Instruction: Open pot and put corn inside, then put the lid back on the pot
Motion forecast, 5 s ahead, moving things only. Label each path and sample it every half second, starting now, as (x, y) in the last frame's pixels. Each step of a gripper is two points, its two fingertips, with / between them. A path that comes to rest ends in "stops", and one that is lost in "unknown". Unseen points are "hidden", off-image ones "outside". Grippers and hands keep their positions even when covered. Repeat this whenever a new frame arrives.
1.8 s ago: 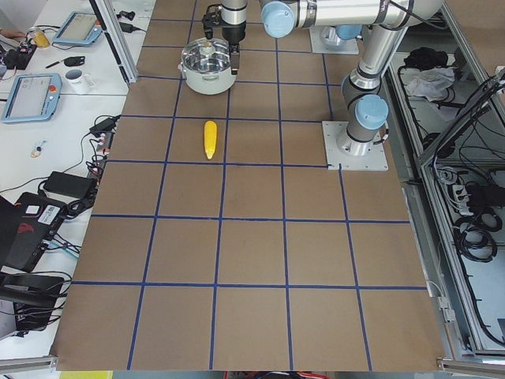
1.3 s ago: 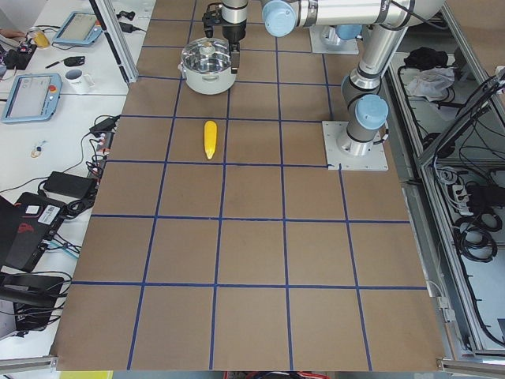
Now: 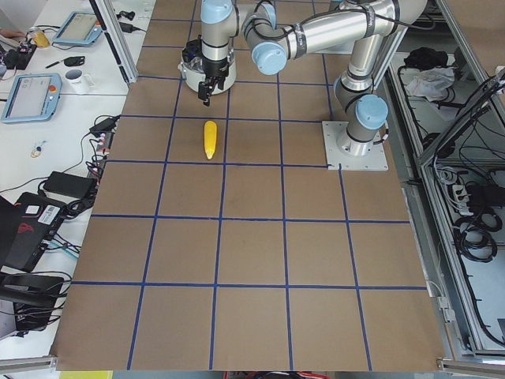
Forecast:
yellow corn cob: (210, 139) (210, 139) (210, 139) (210, 139) (210, 139) (210, 139) (210, 139) (210, 139) (209, 135) (206, 124) (203, 97)
glass pot lid: (208, 54) (208, 54) (208, 54) (208, 54) (208, 54) (208, 54) (208, 54) (208, 54) (208, 50) (208, 40) hidden
robot's left gripper: (208, 105)/(220, 90) (199, 115)/(217, 104) (201, 129)/(221, 120) (205, 138)/(224, 130) (197, 143)/(218, 138) (197, 141)/(217, 138) (201, 142)/(221, 139) (203, 143)/(220, 140) (206, 140)/(215, 139) (202, 127)/(212, 126) (198, 94)/(206, 95)
robot's right gripper: outside outside outside outside (216, 14)/(218, 3) (208, 46)/(211, 35) (205, 53)/(208, 42) (205, 53)/(207, 43) (204, 52)/(206, 46) (204, 39)/(205, 33) (217, 5)/outside

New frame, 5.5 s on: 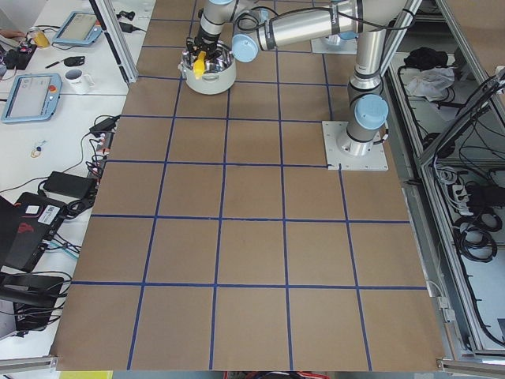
yellow corn cob: (200, 63) (206, 50) (207, 53) (208, 57) (208, 62) stops
robot's left gripper: (197, 58)/(204, 60) (201, 49)/(207, 50) (204, 50)/(210, 51) (203, 54)/(213, 55) (196, 44)/(214, 44) (187, 50)/(206, 45) (190, 69)/(204, 56) (210, 70)/(215, 54) (223, 75)/(224, 60) (226, 77)/(226, 61) (228, 77)/(228, 61)
robot's right gripper: outside outside outside outside outside outside outside (210, 22)/(211, 16) (206, 43)/(207, 37) (207, 48)/(208, 42) (206, 50)/(209, 44)

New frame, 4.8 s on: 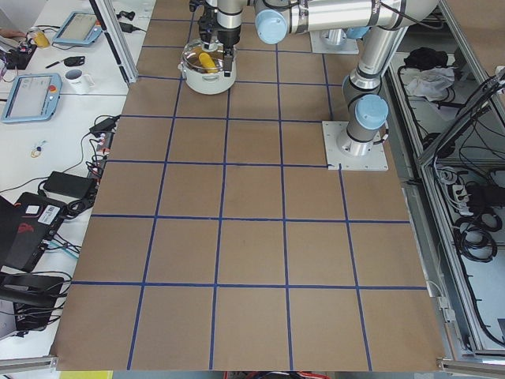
robot's left gripper: (227, 77)/(227, 60) (228, 78)/(228, 61) (230, 80)/(230, 64) (231, 80)/(231, 64) (236, 76)/(236, 60) stops

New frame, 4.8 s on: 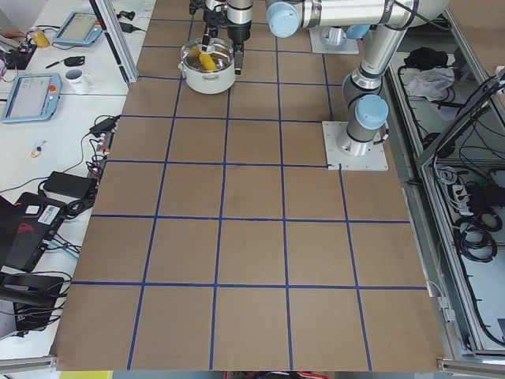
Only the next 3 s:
robot's right gripper: (204, 52)/(206, 46) (205, 52)/(207, 46) (205, 52)/(207, 46) (206, 40)/(209, 29) outside outside outside

